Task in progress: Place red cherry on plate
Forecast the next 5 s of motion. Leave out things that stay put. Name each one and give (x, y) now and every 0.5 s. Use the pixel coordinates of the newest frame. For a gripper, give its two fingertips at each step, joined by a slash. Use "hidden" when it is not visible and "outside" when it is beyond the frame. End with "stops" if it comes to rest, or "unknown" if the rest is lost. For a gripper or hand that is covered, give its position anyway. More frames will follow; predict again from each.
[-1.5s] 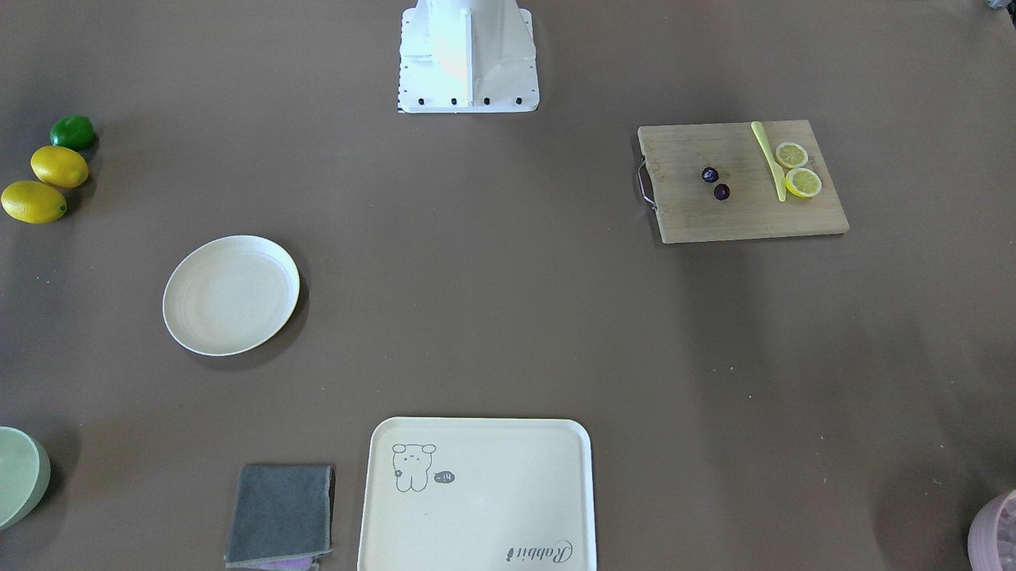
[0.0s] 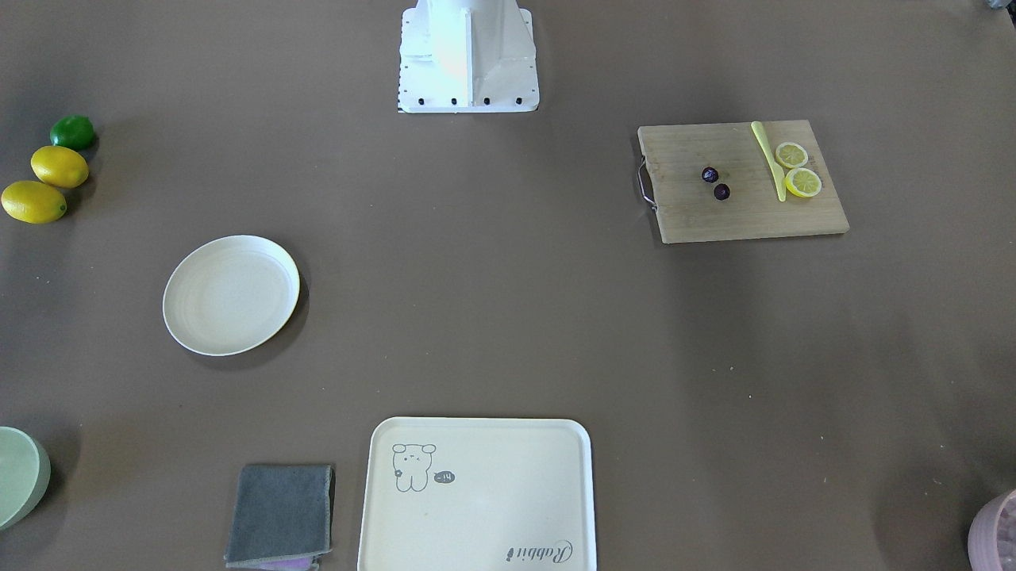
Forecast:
round white plate: (232, 295) (232, 295) (232, 295) (232, 295) (232, 295) (232, 295) (232, 295) (231, 294) (258, 289) (328, 281) (404, 254)
robot's left gripper: outside outside outside outside outside/(1014, 167) outside/(1014, 171) outside/(1014, 172) outside/(1014, 172) outside/(1014, 172) (1006, 190)/(958, 184) (864, 197)/(825, 197)
robot's right gripper: outside outside outside outside (69, 223)/(12, 250) (146, 255)/(90, 278) (176, 295)/(121, 317) (178, 306)/(153, 316) (183, 309)/(179, 310) (266, 289)/(263, 290) (367, 251)/(365, 251)

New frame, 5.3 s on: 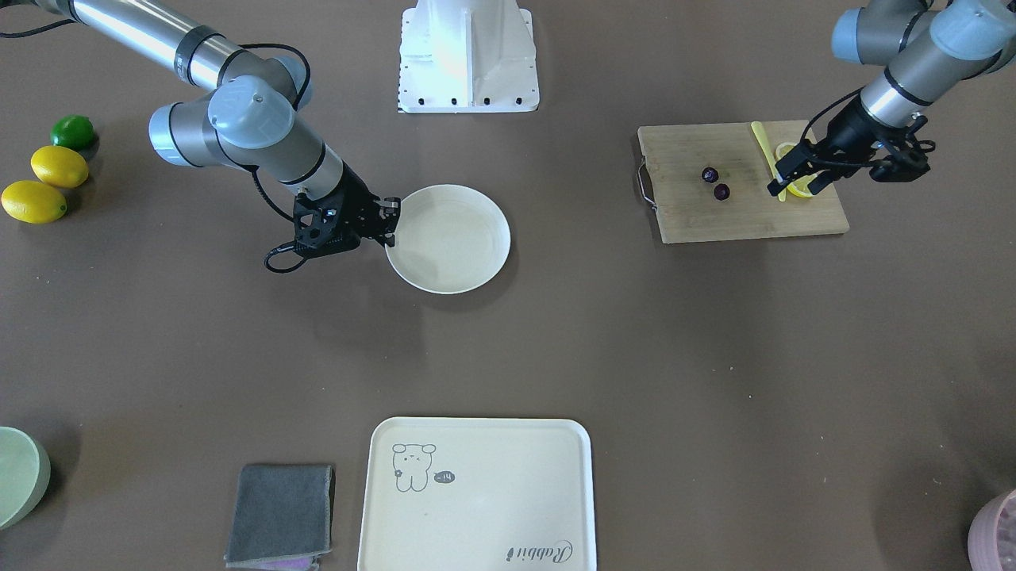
pair of dark red cherries: (716, 182) (716, 182) (716, 182) (714, 182) (700, 182) (674, 181) (646, 181) (540, 201) (475, 213) (468, 216) (461, 218)
robot's left gripper: (805, 194)/(767, 195) (747, 189)/(711, 189) (733, 192)/(704, 193) (723, 197)/(708, 197) (719, 197)/(711, 197) (712, 194)/(707, 194) (651, 195)/(646, 195) (525, 215)/(518, 216) (470, 229)/(463, 230) (467, 227)/(454, 228) (535, 220)/(488, 227)
robot's right gripper: (390, 242)/(388, 242) (400, 237)/(398, 238) (403, 236)/(400, 236) (416, 233)/(390, 240) (418, 231)/(369, 243) (393, 243)/(344, 254) (286, 252)/(235, 265) (195, 254)/(141, 269) (166, 253)/(112, 269) (158, 248)/(103, 264) (139, 241)/(83, 257)

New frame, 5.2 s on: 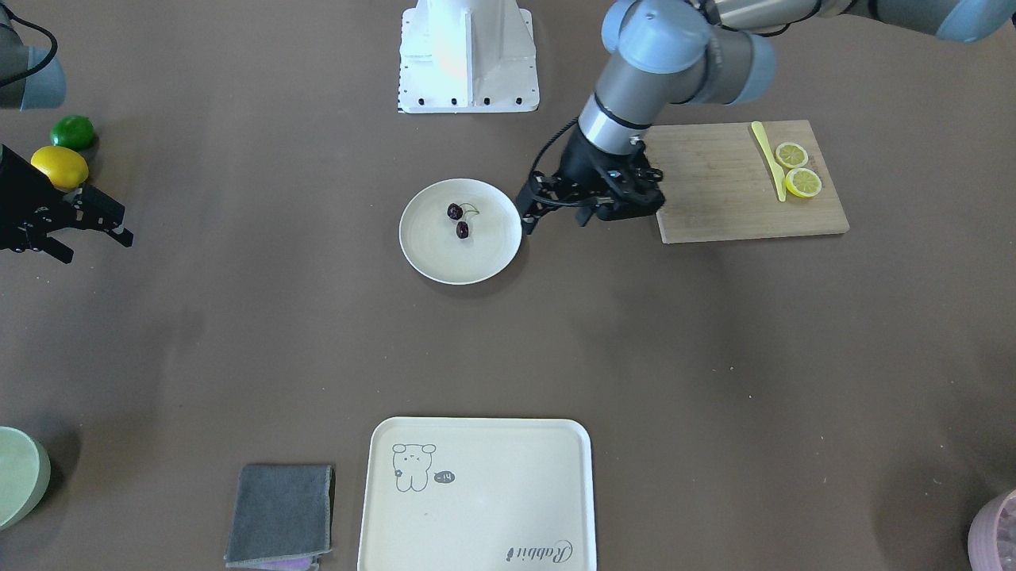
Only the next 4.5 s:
robot's left gripper: (583, 228)/(532, 235) (835, 249)/(770, 245) outside/(995, 232) outside outside outside stops
robot's right gripper: (128, 243)/(71, 258) (32, 259)/outside outside outside outside outside outside outside outside outside

